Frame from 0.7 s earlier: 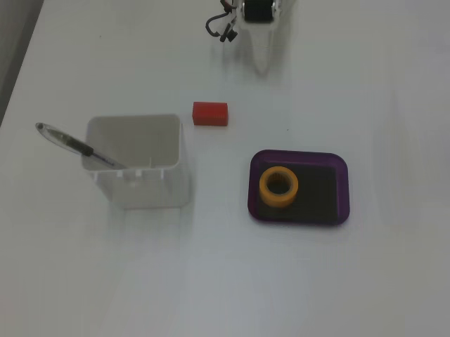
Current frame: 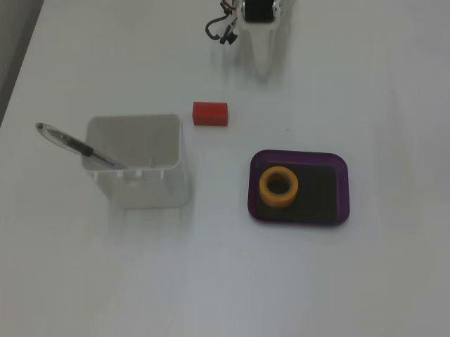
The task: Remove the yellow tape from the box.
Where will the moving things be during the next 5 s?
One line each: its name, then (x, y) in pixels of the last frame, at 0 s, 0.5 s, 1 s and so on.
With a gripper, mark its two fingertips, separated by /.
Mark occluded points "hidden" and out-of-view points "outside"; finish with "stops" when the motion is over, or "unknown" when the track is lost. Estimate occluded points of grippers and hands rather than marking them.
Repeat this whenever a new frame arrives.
yellow tape roll: (278, 187) (278, 187) (278, 187) (278, 187) (278, 187) (280, 184) (280, 164) (268, 125) (258, 103) (266, 107) (274, 110)
gripper: (261, 68)/(261, 68) (263, 52)/(263, 52) (262, 53)/(264, 57) (279, 121)/(285, 137) (281, 159)/(286, 177) (278, 167)/(281, 177) (282, 168)/(282, 168) (256, 119)/(256, 119) (258, 93)/(258, 93) (262, 98)/(262, 99) (280, 98)/(281, 100)

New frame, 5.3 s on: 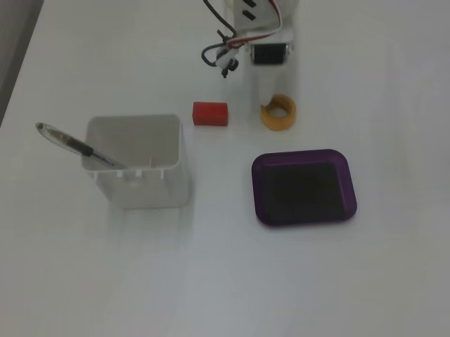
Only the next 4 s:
gripper: (265, 91)/(267, 100) (262, 38)/(263, 43) (262, 69)/(261, 73) (262, 73)/(260, 78) (262, 72)/(261, 73) stops

